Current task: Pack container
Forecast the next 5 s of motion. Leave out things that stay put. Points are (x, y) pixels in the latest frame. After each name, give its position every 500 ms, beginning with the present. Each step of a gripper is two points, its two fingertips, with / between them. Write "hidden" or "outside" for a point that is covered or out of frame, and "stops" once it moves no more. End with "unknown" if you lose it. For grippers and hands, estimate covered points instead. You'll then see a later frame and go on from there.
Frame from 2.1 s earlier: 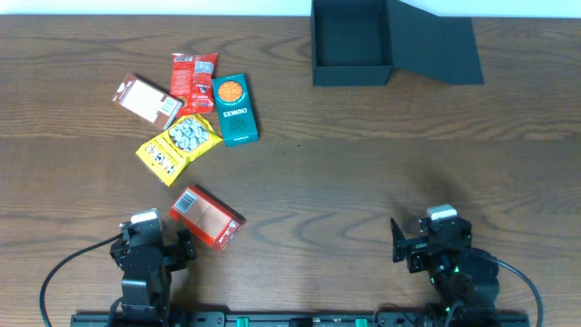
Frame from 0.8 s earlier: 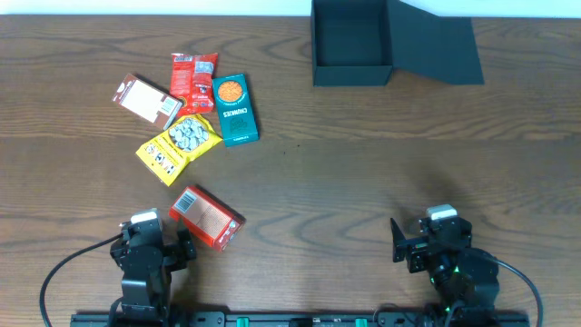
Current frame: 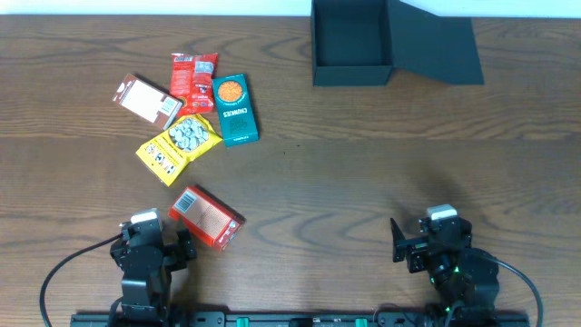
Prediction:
black box with hinged lid: (392, 44) (392, 44) (392, 44) (392, 44) (392, 44) (392, 44) (392, 44) (391, 47) (379, 68) (374, 82) (375, 84)
robot's right gripper: (393, 220)/(439, 209) (376, 210)/(400, 209) (377, 198)/(384, 205) (365, 112)/(385, 133) (376, 35)/(398, 67) (375, 50)/(387, 81) (373, 63)/(382, 90) (379, 69)/(382, 79) (385, 97)/(387, 100) (383, 104)/(388, 105) (367, 126)/(380, 129)

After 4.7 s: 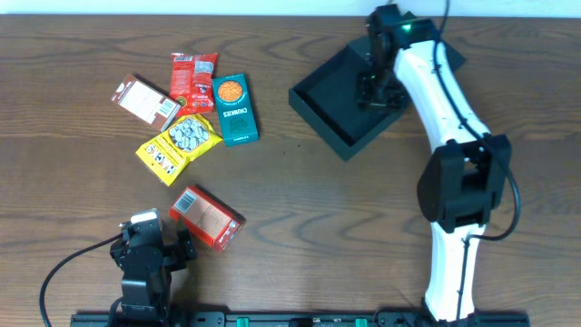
black box with hinged lid: (375, 84) (375, 84) (375, 84) (370, 86) (335, 100) (290, 118) (301, 113) (304, 112) (306, 112) (308, 112) (310, 112)
teal Chunkies cookie box: (235, 110) (235, 110) (235, 110) (235, 110) (230, 115) (221, 123) stops
brown box with white label: (147, 101) (147, 101) (147, 101) (147, 101) (142, 101) (133, 101) stops
yellow candy bag: (178, 148) (178, 148) (178, 148) (178, 148) (172, 149) (164, 150) stops
robot's right gripper: (365, 109)/(380, 111) (367, 127)/(381, 132) (360, 126)/(372, 133) (364, 133)/(364, 133) (358, 141)/(358, 141) (346, 155)/(346, 155) (346, 159)/(346, 159) (340, 156)/(360, 155) (350, 152)/(361, 151) (339, 152)/(373, 148) (338, 148)/(366, 147)

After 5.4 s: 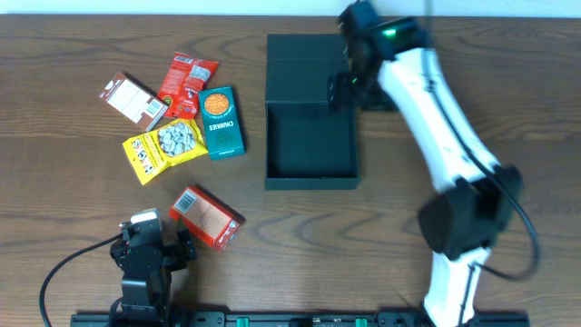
teal Chunkies cookie box: (221, 123) (221, 123) (221, 123) (221, 123) (221, 123) (221, 123) (227, 114) (253, 101) (310, 119) (310, 142) (310, 146)
robot's left gripper: (135, 229)/(180, 219) (135, 228)/(180, 218) (185, 208)/(210, 196) (178, 176)/(209, 155) (197, 119)/(233, 103) (203, 128)/(239, 121) (213, 125)/(239, 120) (238, 86)/(265, 83) (296, 119)/(328, 120) (292, 119)/(333, 118) (146, 67)/(190, 46)
robot's right gripper: (338, 104)/(379, 104) (384, 46)/(438, 50) (385, 44)/(440, 45) (389, 12)/(445, 12) (422, 5)/(479, 8) (422, 12)/(478, 16) (422, 12)/(478, 16) (428, 15)/(485, 20) (450, 18)/(506, 27) (447, 39)/(489, 45) (357, 94)/(357, 94)

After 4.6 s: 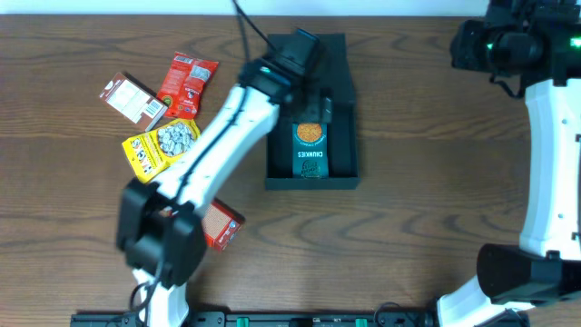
teal Chunkies cookie box: (310, 146) (310, 146) (310, 146) (310, 146) (312, 146) (326, 146) (334, 146) stops
robot's left gripper: (278, 109)/(320, 108) (137, 72)/(180, 49) (130, 72)/(174, 50) (129, 71)/(173, 48) (102, 72)/(145, 48) (102, 73)/(146, 49) (102, 73)/(146, 49) (102, 75)/(147, 54) (100, 64)/(142, 43) (72, 76)/(102, 43) (116, 97)/(138, 68)
robot's right gripper: (451, 48)/(461, 49) (335, 105)/(335, 105) (318, 151)/(318, 151) (312, 140)/(312, 140) (285, 141)/(285, 141) (303, 145)/(303, 145) (310, 141)/(310, 141) (308, 97)/(308, 97) (398, 16)/(414, 16) (417, 26)/(467, 39) (416, 37)/(465, 51)

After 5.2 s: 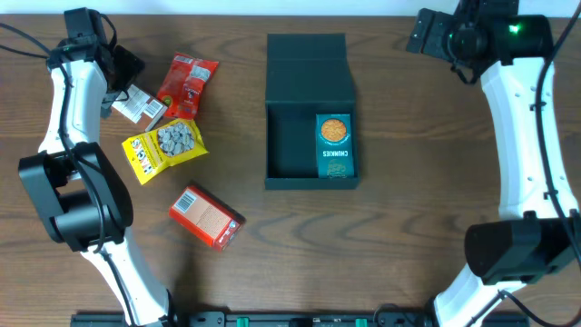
brown box with white label: (133, 101) (133, 101) (133, 101) (133, 101) (142, 91) (177, 73) (268, 103) (299, 124) (298, 134) (297, 144) (297, 146)
robot's left gripper: (107, 104)/(132, 71) (117, 113)/(137, 81) (124, 119)/(144, 89) (125, 117)/(143, 92) (123, 108)/(142, 84) (166, 68)/(195, 54) (261, 106)/(294, 102) (284, 127)/(317, 125) (277, 130)/(320, 126) (200, 99)/(240, 90) (162, 119)/(202, 101)
robot's right gripper: (416, 34)/(465, 48) (414, 34)/(462, 49) (414, 34)/(462, 50) (414, 34)/(462, 50) (414, 34)/(462, 50) (434, 27)/(482, 45) (488, 30)/(534, 56) (488, 30)/(534, 56) stops

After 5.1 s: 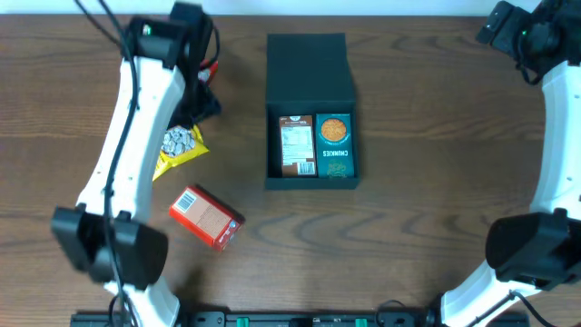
red snack box: (206, 218) (206, 218) (206, 218) (206, 219) (207, 208) (212, 176) (247, 124) (291, 125) (294, 147) stops
robot's left gripper: (161, 140)/(199, 121) (187, 218)/(215, 188) (191, 234)/(219, 201) (191, 241)/(218, 208) (195, 237)/(220, 207) (201, 199)/(227, 175) (227, 114)/(260, 103) (287, 126)/(320, 130) (278, 140)/(311, 143) (275, 138)/(315, 138) (288, 128)/(320, 129)

